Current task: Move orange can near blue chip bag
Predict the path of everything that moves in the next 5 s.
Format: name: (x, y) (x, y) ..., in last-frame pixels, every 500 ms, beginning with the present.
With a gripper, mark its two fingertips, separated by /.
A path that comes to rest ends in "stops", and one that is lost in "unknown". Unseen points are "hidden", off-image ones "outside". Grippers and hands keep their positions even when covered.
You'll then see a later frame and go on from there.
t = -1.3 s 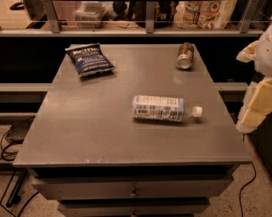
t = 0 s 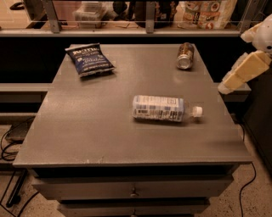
orange can: (185, 56) (185, 56) (185, 56) (185, 56) (185, 56) (185, 56) (185, 56) (179, 54) (174, 54) (161, 53) (142, 53)
robot gripper: (222, 90)/(226, 81) (211, 86)/(215, 77) (187, 77)/(193, 70) (184, 74)/(189, 68) (176, 66)/(180, 58) (168, 61)/(174, 55) (166, 60)/(174, 53) (166, 59)/(175, 49) (166, 59)/(173, 48) (156, 59)/(163, 48) (138, 59)/(144, 48)

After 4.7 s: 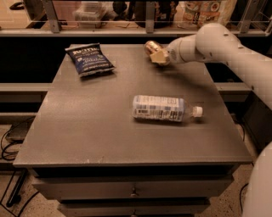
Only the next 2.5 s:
orange can: (157, 53) (133, 54) (108, 58) (104, 60) (101, 61) (99, 62)
robot gripper: (152, 59)/(159, 48) (129, 61)/(136, 49) (104, 65)/(111, 53) (101, 67)/(107, 56) (97, 70)/(105, 56) (95, 72)/(103, 56)

